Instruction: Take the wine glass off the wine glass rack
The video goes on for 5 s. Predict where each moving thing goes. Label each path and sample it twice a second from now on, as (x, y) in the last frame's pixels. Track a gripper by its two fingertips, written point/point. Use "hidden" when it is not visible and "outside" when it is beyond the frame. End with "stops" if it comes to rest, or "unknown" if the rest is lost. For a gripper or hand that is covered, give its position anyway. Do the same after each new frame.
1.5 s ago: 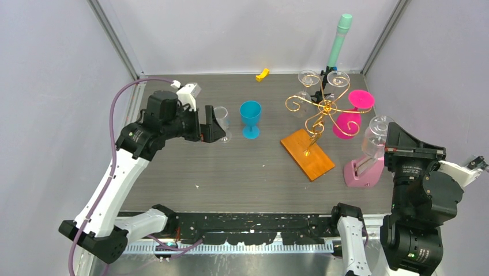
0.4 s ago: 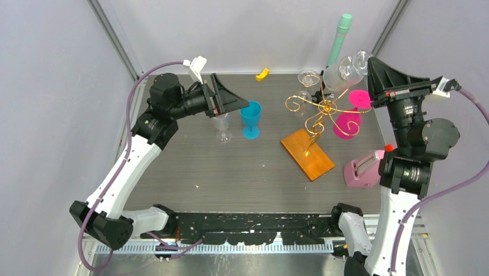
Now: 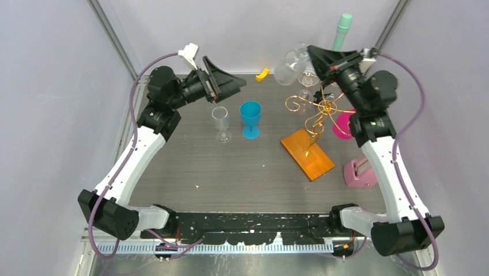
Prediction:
clear wine glass: (291, 64) (274, 68) (257, 73) (242, 77) (233, 79) (233, 78) (232, 78) (231, 77) (231, 79) (210, 86) (182, 96)
robot's left gripper: (239, 88)/(244, 81) (233, 76)/(225, 63) (227, 75)/(213, 62) (225, 84)/(217, 71) (224, 81)/(212, 71) (219, 78)/(212, 73) (219, 79)/(212, 74) (217, 76)/(217, 76) (219, 79)/(219, 79) (214, 65)/(214, 65) (185, 97)/(186, 96)
robot's right gripper: (311, 47)/(310, 48) (270, 56)/(269, 57) (256, 59)/(255, 60) (263, 58)/(262, 59) (250, 60)/(249, 61) (256, 62)/(255, 63) (255, 61)/(253, 62) (253, 61)/(252, 62) (255, 62)/(245, 74) (266, 70)/(264, 84) (272, 79)/(280, 88)

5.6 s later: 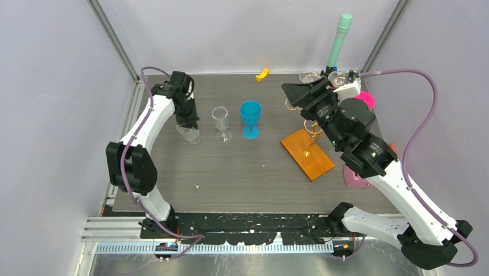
clear wine glass: (188, 130) (196, 132) (198, 132) stops
pink wine glass: (352, 116) (352, 116) (352, 116) (352, 116) (352, 116) (352, 116) (354, 119) (358, 124) (368, 121) (370, 118) (361, 115)
robot's left gripper: (195, 128)/(196, 128) (202, 130)/(203, 130) (200, 128)/(203, 127) (195, 119)/(201, 118) (182, 119)/(203, 115) (192, 126)/(212, 123) (197, 128)/(216, 125) stops
robot's right gripper: (284, 85)/(294, 93) (292, 86)/(301, 95) (292, 91)/(301, 99) (295, 89)/(303, 97) (305, 66)/(325, 76) (360, 64)/(378, 79) (362, 95)/(373, 106) (367, 97)/(373, 104) (374, 95)/(375, 96) (372, 97)/(373, 97) (364, 95)/(364, 95)

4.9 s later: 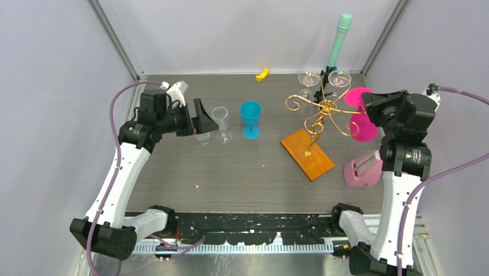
pink wine glass: (363, 117) (352, 108) (363, 88) (359, 69) (343, 58) (279, 75) (248, 83) (248, 83) (251, 86) (242, 91) (238, 91)
robot's left gripper: (199, 129)/(217, 126) (199, 129)/(217, 126) (200, 129)/(218, 126) (201, 128)/(218, 124) (215, 118)/(226, 112) (225, 107)/(225, 100) (226, 102)/(219, 95) (224, 104)/(221, 98) (225, 101)/(220, 93) (222, 98)/(215, 92) (220, 98)/(212, 93)
robot's right gripper: (366, 95)/(366, 95) (359, 88)/(359, 88) (370, 71)/(370, 71) (380, 53)/(380, 53) (369, 46)/(369, 46) (303, 58)/(303, 58) (269, 66)/(268, 66) (273, 66)/(273, 66) (272, 74)/(272, 74) stops

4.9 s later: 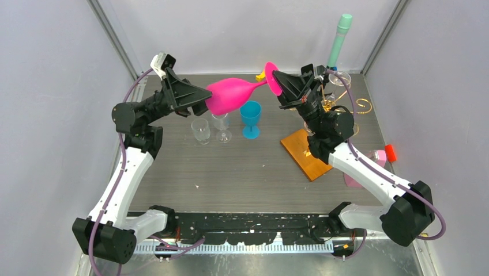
pink wine glass: (240, 91) (235, 91) (230, 93) (219, 108) (231, 134) (242, 144) (250, 145) (255, 146) stops
robot's left gripper: (220, 98)/(212, 92) (217, 97)/(216, 96) (216, 98)/(216, 98) (211, 112)/(211, 112) (233, 140)/(234, 140) (252, 145)/(252, 145) (256, 147)/(258, 148) (253, 136)/(263, 140) (225, 123)/(249, 134) (216, 120)/(241, 131) (218, 122)/(242, 134)
robot's right gripper: (271, 73)/(271, 73) (269, 73)/(269, 74) (267, 74)/(256, 84) (274, 81)/(272, 91) (284, 78)/(286, 87) (306, 81)/(311, 89) (314, 84)/(319, 92) (313, 87)/(319, 95) (315, 73)/(327, 83) (347, 50)/(364, 63) (349, 64)/(361, 76)

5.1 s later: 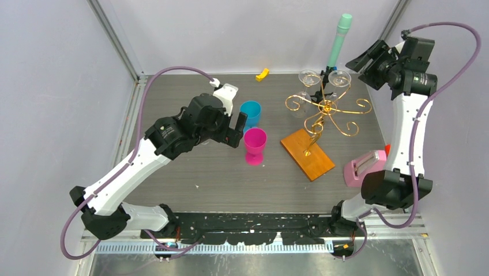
tall clear champagne flute: (335, 91) (335, 91) (341, 91) (345, 90) (347, 88) (342, 87) (326, 71) (310, 55) (261, 65) (217, 101) (205, 122)
robot's left gripper: (218, 122)/(242, 134) (218, 124)/(242, 135) (218, 124)/(242, 136) (218, 124)/(242, 136) (218, 124)/(241, 136) (217, 124)/(241, 136) (218, 124)/(242, 135) (216, 122)/(240, 133) (198, 114)/(225, 122) (195, 113)/(220, 126) (200, 110)/(217, 119)
robot's right gripper: (347, 65)/(359, 76) (339, 72)/(345, 78) (341, 72)/(342, 73) (342, 70)/(342, 71) (351, 64)/(352, 65) (346, 68)/(346, 69) (339, 55)/(339, 57) (322, 36)/(322, 37) (269, 35)/(268, 36) (221, 74)/(221, 75) (210, 94)/(209, 95)

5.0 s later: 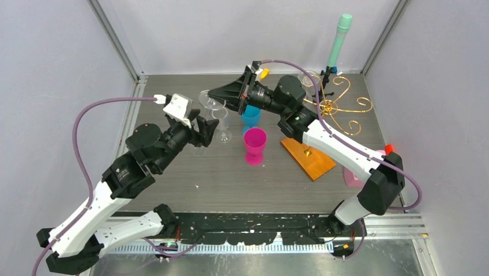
tall clear champagne flute: (205, 122) (204, 126) (199, 127) (186, 115) (169, 117) (168, 121) (165, 123) (165, 125) (175, 120) (190, 121) (213, 140)
robot's left gripper: (200, 110)/(217, 119) (212, 115)/(214, 117) (205, 115)/(208, 116) (186, 103)/(189, 103) (163, 99)/(166, 97) (159, 102)/(161, 100) (153, 103)/(154, 102) (152, 108)/(153, 106) (150, 122)/(161, 109) (143, 139)/(163, 128) (133, 141)/(156, 131)
robot's right gripper: (210, 93)/(209, 95) (210, 96)/(210, 98) (212, 86)/(209, 102) (216, 102)/(220, 111) (195, 139)/(203, 140) (196, 136)/(198, 135) (192, 132)/(192, 132) (189, 133)/(189, 133) (190, 129)/(191, 129) (199, 127)/(200, 126) (222, 157)/(223, 157)

